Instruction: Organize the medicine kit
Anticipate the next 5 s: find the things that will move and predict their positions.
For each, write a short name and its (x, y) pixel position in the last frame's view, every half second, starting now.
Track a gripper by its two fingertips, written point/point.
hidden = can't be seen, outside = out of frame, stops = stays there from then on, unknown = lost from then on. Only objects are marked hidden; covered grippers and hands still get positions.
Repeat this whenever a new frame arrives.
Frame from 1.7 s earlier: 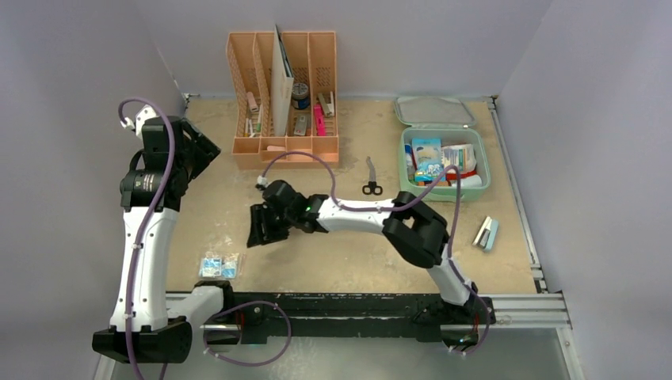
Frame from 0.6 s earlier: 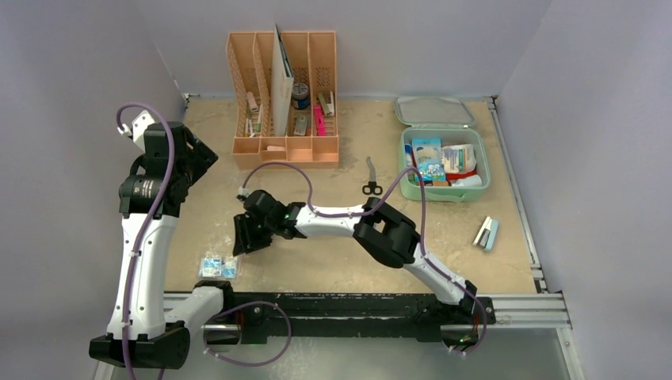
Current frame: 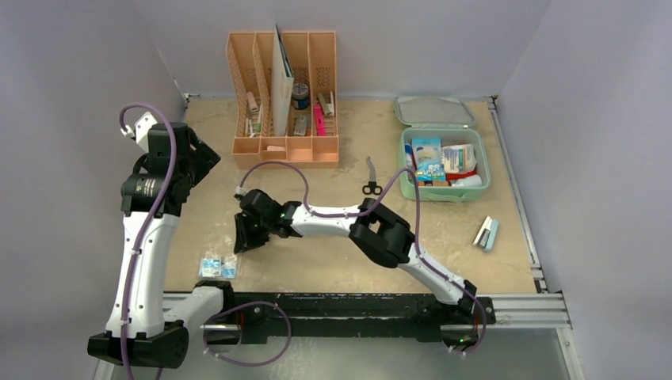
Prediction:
small clear packet of blue wipes: (218, 266) (229, 267) (268, 261) (320, 247) (344, 244) (350, 247) (350, 248) (349, 248) (348, 233) (368, 204) (425, 171)
robot's left gripper: (191, 174)/(211, 154) (195, 177)/(214, 158) (201, 193)/(221, 175) (235, 204)/(255, 191) (258, 205)/(278, 196) (258, 200)/(279, 194) (254, 202)/(277, 195) stops
robot's right gripper: (236, 253)/(240, 252) (245, 253)/(245, 253) (287, 252)/(287, 252) (343, 231)/(343, 231) (369, 234)/(369, 234) (346, 235)/(354, 231) (334, 251)/(343, 242) (334, 246)/(334, 246) (336, 241)/(336, 241) (369, 186)/(369, 186) (430, 154)/(430, 154)

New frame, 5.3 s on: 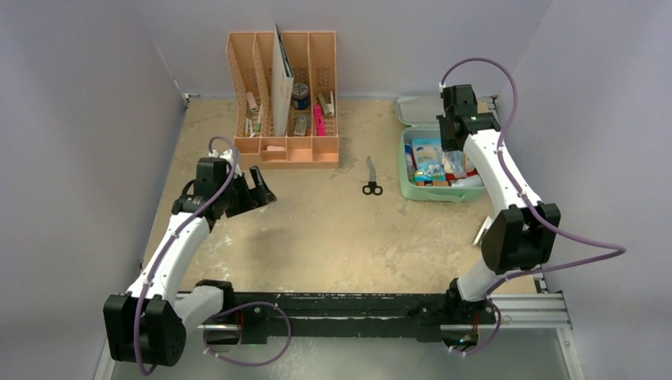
black-handled scissors: (372, 178) (372, 178) (372, 178) (372, 178) (372, 178) (372, 178) (372, 178) (372, 178) (371, 179) (370, 180) (371, 194)
robot's right gripper: (454, 146)/(454, 146) (458, 148)/(458, 148) (455, 148)/(455, 148) (444, 147)/(454, 147) (436, 141)/(441, 141) (388, 152)/(397, 151) (369, 171)/(379, 170) (367, 182)/(374, 181) (369, 188)/(376, 187) (369, 189)/(373, 189) (373, 204)/(375, 204)

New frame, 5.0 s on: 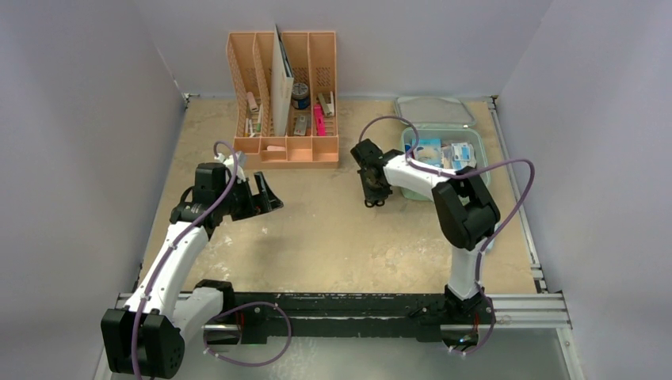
black-handled scissors: (372, 191) (349, 221) (332, 235) stops
robot's left gripper: (259, 209)/(282, 203) (266, 211)/(285, 204) (277, 218)/(291, 209) (291, 214)/(297, 210) (314, 206)/(316, 205) (318, 211)/(319, 210) (317, 214)/(318, 213) (309, 200)/(314, 198) (314, 205)/(318, 205) (313, 215)/(316, 215) (312, 216)/(314, 216)
robot's right gripper: (373, 202)/(375, 201) (351, 236)/(353, 235) (339, 244)/(339, 244) (339, 242)/(343, 240) (346, 239)/(352, 237) stops

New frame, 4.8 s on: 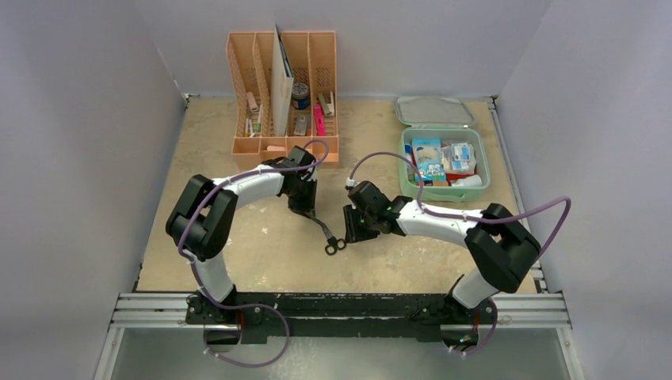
black-handled scissors: (330, 236) (330, 236) (330, 236) (334, 232) (344, 222) (388, 173) (442, 155) (442, 155) (437, 158) (433, 160) (432, 162)
robot's left gripper: (312, 216)/(314, 216) (312, 216)/(314, 216) (314, 217)/(315, 217) (314, 218)/(316, 218) (312, 189)/(328, 191) (308, 189)/(326, 195) (302, 205)/(320, 214) (299, 207)/(317, 217) stops
robot's right gripper: (346, 240)/(354, 239) (340, 238)/(347, 237) (344, 241)/(349, 239) (347, 241)/(347, 241) (356, 227)/(356, 227) (388, 176)/(388, 176) (448, 161)/(448, 161) (450, 159)/(450, 159) (441, 162)/(441, 162) (443, 163)/(448, 166) (447, 160)/(452, 161)

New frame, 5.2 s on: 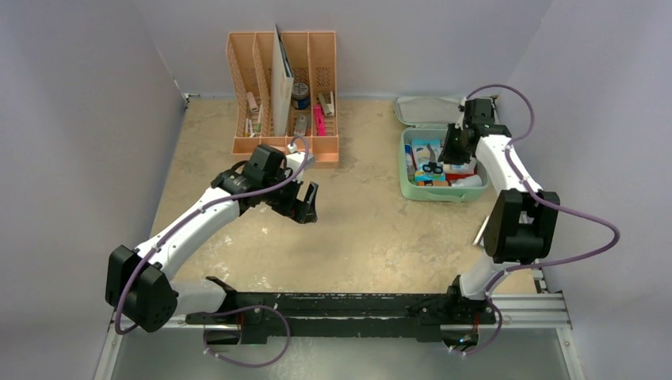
black-handled scissors: (432, 162) (432, 165) (432, 164) (432, 163) (433, 162) (431, 162) (425, 165) hidden hidden hidden (397, 174)
mint green medicine case: (442, 150) (442, 150) (442, 150) (442, 150) (442, 150) (440, 151) (432, 154) (417, 161) (408, 166) stops
robot's left gripper: (294, 206)/(316, 219) (291, 206)/(313, 218) (289, 204)/(312, 217) (286, 203)/(310, 216) (283, 202)/(308, 215) (279, 202)/(305, 215) (277, 199)/(304, 213) stops
robot's right gripper: (440, 160)/(444, 161) (432, 168)/(434, 169) (433, 167)/(435, 168) (431, 155)/(437, 157) (397, 166)/(409, 166) (395, 174)/(406, 174) (387, 178)/(395, 177) (370, 194)/(377, 193) (359, 200)/(369, 198) (374, 184)/(385, 187) (405, 181)/(412, 188)

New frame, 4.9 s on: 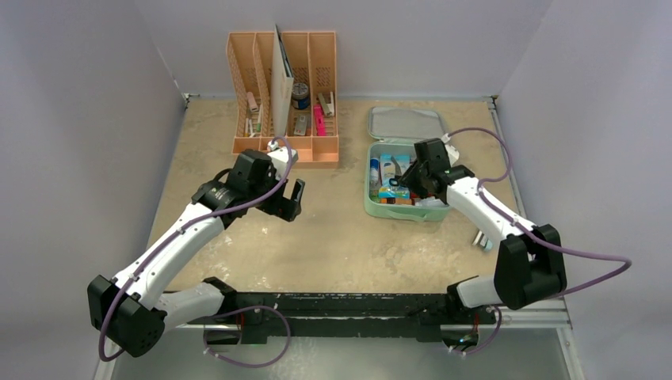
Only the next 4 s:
black-handled scissors: (397, 174) (397, 174) (396, 174) (396, 174) (396, 172) (404, 175) (414, 168) (417, 174) (414, 191)
robot's right gripper: (402, 181)/(410, 187) (406, 175)/(412, 182) (403, 181)/(408, 189) (402, 181)/(405, 185) (405, 179)/(405, 179) (415, 176)/(415, 176) (423, 164)/(423, 164) (426, 169)/(426, 169) (427, 180)/(427, 180)

